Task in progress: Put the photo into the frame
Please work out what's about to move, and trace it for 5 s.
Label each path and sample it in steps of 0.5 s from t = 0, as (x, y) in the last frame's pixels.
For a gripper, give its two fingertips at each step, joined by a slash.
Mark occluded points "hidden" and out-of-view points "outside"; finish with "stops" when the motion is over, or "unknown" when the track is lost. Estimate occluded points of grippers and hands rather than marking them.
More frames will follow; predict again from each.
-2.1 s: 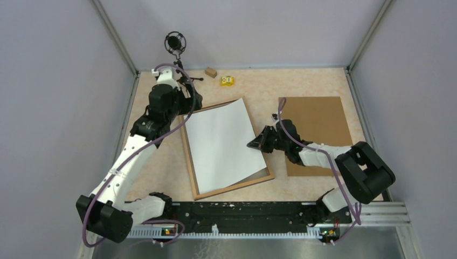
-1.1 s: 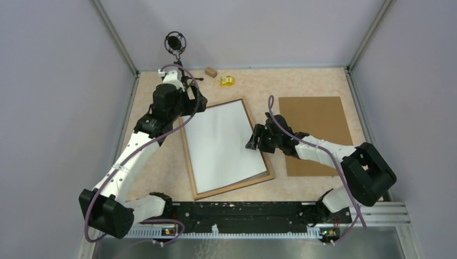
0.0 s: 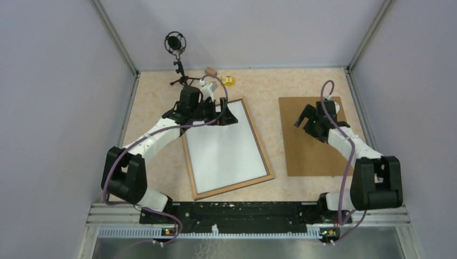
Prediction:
brown backing board: (316, 135) (316, 135) (316, 135) (316, 135) (316, 134) (313, 128) (311, 122) (311, 120) (309, 119) (303, 117) (295, 112)
robot's left gripper: (224, 121)/(238, 121) (261, 136)/(276, 139) (274, 141)/(292, 142) (277, 141)/(294, 139) (284, 140)/(300, 135) (283, 134)/(296, 127) (286, 123)/(294, 116) (289, 119)/(292, 116) (290, 121)/(292, 120) (286, 118)/(286, 118) (275, 111)/(275, 111)
robot's right gripper: (296, 124)/(313, 135) (336, 120)/(349, 135) (346, 132)/(360, 149) (345, 136)/(359, 152) (342, 131)/(355, 147) (338, 123)/(349, 138) (334, 120)/(344, 134) (333, 119)/(342, 133) (331, 118)/(341, 132) (323, 122)/(335, 134) (320, 120)/(336, 131)

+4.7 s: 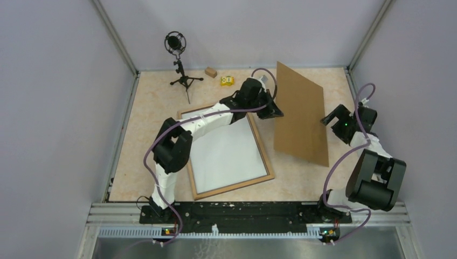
brown backing board: (301, 116) (290, 108) (288, 95) (300, 106) (308, 116) (308, 122) (312, 108) (312, 108) (313, 112) (307, 108) (290, 103)
robot's left gripper: (282, 114)/(282, 114) (273, 109)/(273, 109) (279, 92)/(279, 92) (303, 101)/(303, 101) (309, 117)/(309, 117) (305, 124)/(305, 124) (303, 113)/(303, 113) (305, 113)/(305, 113) (306, 111)/(316, 125) (264, 81)/(285, 100) (207, 82)/(230, 88)
robot's right gripper: (322, 121)/(335, 133) (316, 113)/(334, 124) (311, 78)/(329, 90) (315, 66)/(330, 82) (329, 85)/(340, 99) (329, 93)/(336, 109) (329, 90)/(338, 107) (325, 93)/(331, 103) (327, 102)/(327, 103) (331, 94)/(331, 94) (311, 76)/(311, 76)

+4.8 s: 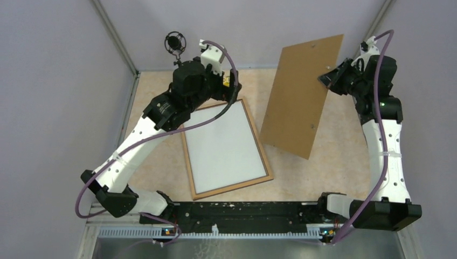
brown backing board: (301, 98) (268, 112) (242, 125) (228, 136) (225, 141) stops
robot's left gripper: (217, 77)/(240, 85) (191, 83)/(215, 86) (185, 86)/(208, 87) (185, 86)/(206, 86) (185, 87)/(207, 87) stops
robot's right gripper: (320, 77)/(320, 77) (291, 83)/(291, 83) (258, 99)/(258, 99) (243, 110)/(243, 110) (240, 114)/(240, 114) (238, 117)/(238, 117) (236, 115)/(236, 116) (236, 117)/(236, 117) (236, 115)/(236, 115) (236, 117)/(237, 117) (234, 118)/(239, 121)

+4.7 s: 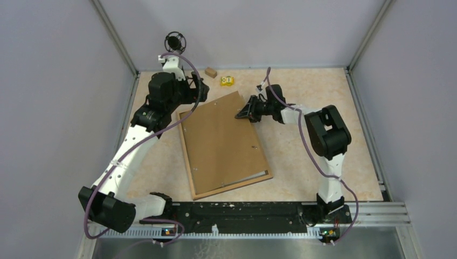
robot's right gripper: (235, 117)/(237, 119) (232, 118)/(240, 121) (233, 122)/(248, 124) (237, 120)/(254, 119) (210, 163)/(226, 152) (219, 186)/(227, 177) (224, 188)/(230, 179) (228, 184)/(230, 180) (222, 186)/(227, 180) (220, 185)/(224, 181) (222, 183)/(223, 182)

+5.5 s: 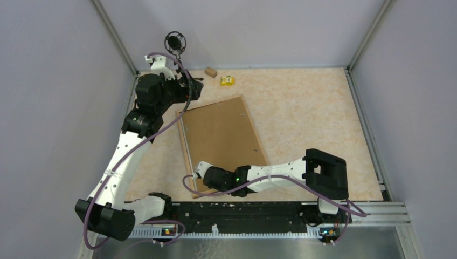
robot's left gripper: (182, 86)/(201, 84) (182, 86)/(201, 83) (181, 88)/(200, 84) (173, 143)/(188, 133) (183, 158)/(195, 149) (183, 157)/(194, 149) (182, 157)/(194, 149) (180, 156)/(193, 148) (187, 153)/(201, 143) stops
robot's right gripper: (224, 181)/(224, 180) (219, 182)/(223, 173) (223, 183)/(228, 176) (226, 185)/(235, 178) (221, 182)/(225, 179) (224, 183)/(227, 181) (229, 177)/(230, 176) (231, 162)/(245, 153) (253, 116)/(268, 118) (248, 111)/(257, 113) (247, 119)/(256, 121)

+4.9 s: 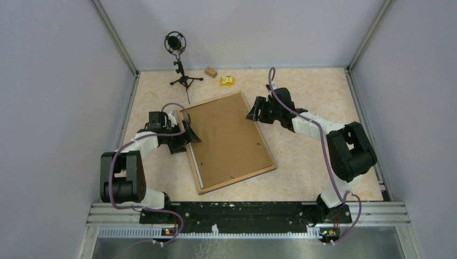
robot's left gripper: (187, 149)/(200, 141) (188, 149)/(201, 141) (189, 148)/(202, 140) (186, 144)/(199, 137) (189, 144)/(202, 137) (188, 135)/(205, 130) (191, 147)/(206, 139) (195, 148)/(209, 140) stops
robot's right gripper: (247, 117)/(256, 118) (247, 124)/(256, 126) (244, 125)/(252, 127) (244, 125)/(255, 127) (254, 125)/(269, 125) (259, 139)/(275, 137) (259, 141)/(274, 139) (259, 147)/(271, 145) (259, 146)/(269, 143) (261, 144)/(268, 143) (264, 143)/(268, 143)

